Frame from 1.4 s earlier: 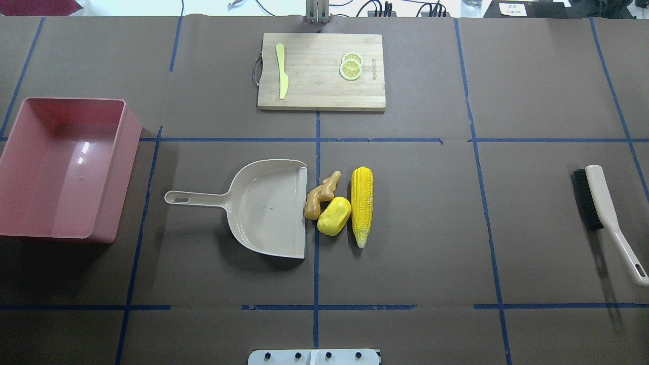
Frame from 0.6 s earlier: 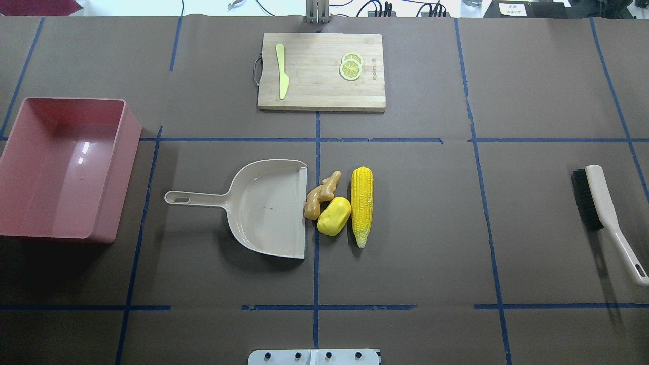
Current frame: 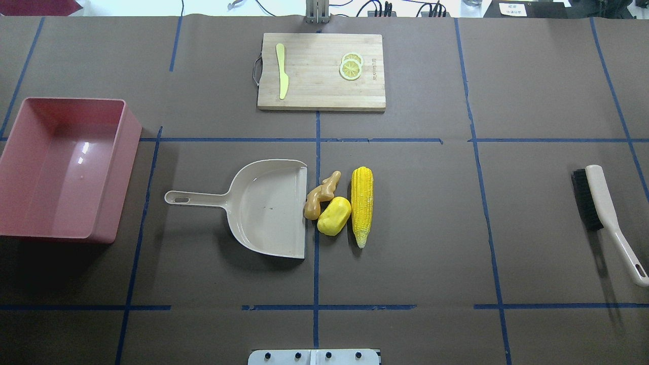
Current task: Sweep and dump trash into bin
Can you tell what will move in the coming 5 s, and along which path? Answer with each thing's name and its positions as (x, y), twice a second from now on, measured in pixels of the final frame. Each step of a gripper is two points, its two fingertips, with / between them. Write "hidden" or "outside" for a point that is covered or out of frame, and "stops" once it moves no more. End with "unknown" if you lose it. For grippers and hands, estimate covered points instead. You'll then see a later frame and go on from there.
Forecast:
hand brush with black bristles: (605, 215) (605, 215) (605, 215) (600, 213) (588, 208) (567, 197) (513, 176) (458, 169) (437, 173) (432, 182) (426, 192)
robot's left gripper: outside outside outside outside outside (92, 122)/(109, 150) (190, 173)/(198, 207) (196, 165)/(194, 203) (203, 173)/(198, 210) (207, 187)/(202, 220) (207, 193)/(205, 205)
robot's right gripper: outside outside (618, 225)/outside (599, 244)/(638, 246) (600, 256)/(622, 257) (574, 241)/(585, 241) (519, 219)/(529, 219) (454, 209)/(465, 209) (433, 216)/(444, 216) (430, 221)/(441, 221) (424, 234)/(436, 234)

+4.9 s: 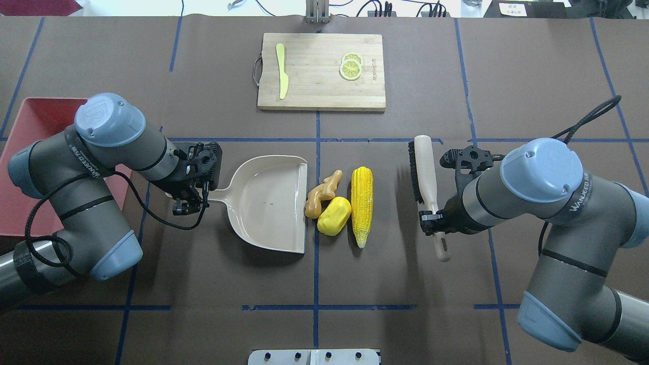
beige dustpan: (258, 202) (262, 194) (265, 187) (269, 179) (291, 188) (313, 196) (329, 194) (323, 176) (317, 159) (263, 111) (162, 94)
hand brush with black bristles: (428, 190) (418, 203) (408, 217) (398, 231) (388, 235) (379, 237) (377, 231) (420, 198) (463, 165) (540, 161) (606, 166)
yellow corn cob: (362, 206) (362, 206) (362, 206) (362, 206) (363, 205) (360, 204) (343, 198) (337, 177) (331, 156) (278, 109) (178, 93)
tan ginger root: (322, 194) (326, 191) (330, 188) (333, 186) (340, 183) (343, 181) (330, 176) (321, 157) (313, 138) (261, 93) (166, 74)
yellow toy potato: (334, 216) (334, 216) (334, 216) (334, 216) (334, 220) (332, 222) (325, 215) (319, 197) (313, 179) (259, 136) (156, 119)
robot's left gripper: (207, 193)/(205, 208) (208, 182)/(206, 195) (209, 179)/(208, 192) (218, 175)/(218, 188) (230, 184)/(230, 196) (259, 201)/(260, 214) (277, 202)/(278, 214) (282, 199)/(284, 212) (266, 178)/(270, 191) (208, 128)/(212, 141) (101, 103)/(102, 117)
robot's right gripper: (426, 231)/(438, 231) (418, 248)/(429, 248) (409, 258)/(420, 259) (396, 270)/(408, 270) (382, 281)/(393, 282) (370, 280)/(382, 281) (363, 277)/(375, 278) (375, 252)/(387, 254) (434, 212)/(447, 216) (527, 212)/(541, 215) (603, 219)/(618, 220)

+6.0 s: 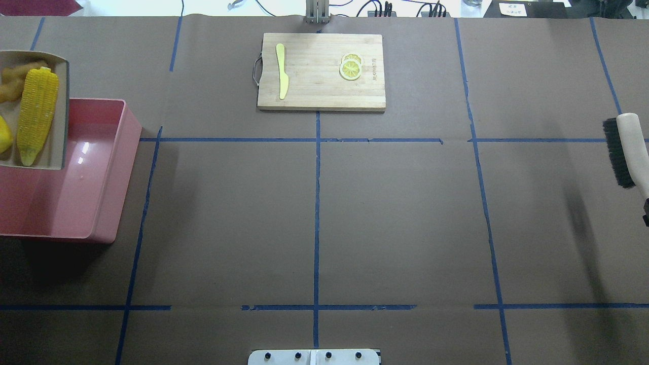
beige dustpan: (10, 108) (4, 107) (4, 105) (19, 107) (92, 128) (164, 149) (221, 182) (247, 205) (258, 211) (262, 210) (259, 205)
hand brush with black bristles: (634, 169) (634, 169) (631, 172) (628, 175) (627, 175) (625, 175) (620, 173) (616, 171) stops
yellow corn cob: (37, 115) (38, 139) (59, 177) (77, 209) stops
tan ginger root: (18, 81) (15, 103) (46, 133) (75, 159) (75, 159) (75, 159) (75, 159) hidden hidden (75, 159) (75, 159)
yellow toy potato: (1, 134) hidden hidden (69, 182) (72, 182) (74, 182) (75, 182) hidden hidden hidden hidden
robot's left gripper: outside outside outside outside outside (88, 121)/(85, 136) (162, 174)/(160, 188) (196, 202)/(195, 216) (203, 205)/(202, 219) (209, 201)/(208, 215) (203, 184)/(200, 207)
robot's right gripper: (644, 222)/outside (643, 221)/outside (639, 224)/outside (637, 226)/outside (636, 226)/outside (633, 224)/(647, 223) (626, 219)/(639, 218) (620, 215)/(632, 214) stops

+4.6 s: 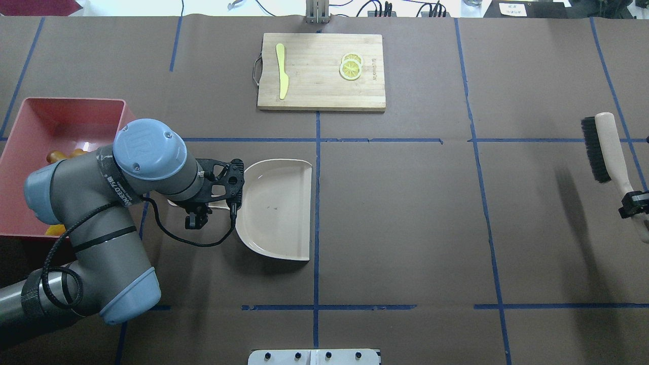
hand brush with black bristles: (615, 169) (615, 169) (615, 169) (615, 178) (615, 195) (613, 206) (607, 211) stops
robot's left gripper: (209, 199)/(207, 213) (200, 176)/(194, 210) (141, 150)/(136, 193) (43, 119)/(48, 164) (9, 113)/(19, 156) (8, 111)/(18, 155) (7, 111)/(17, 155) outside outside outside outside
robot's right gripper: (619, 215)/(631, 213) (619, 215)/(631, 213) (619, 214)/(631, 213) (623, 219)/(635, 218) (625, 240)/(637, 239) (622, 250)/(632, 249) (618, 254)/(631, 252) (623, 238)/outside outside outside outside

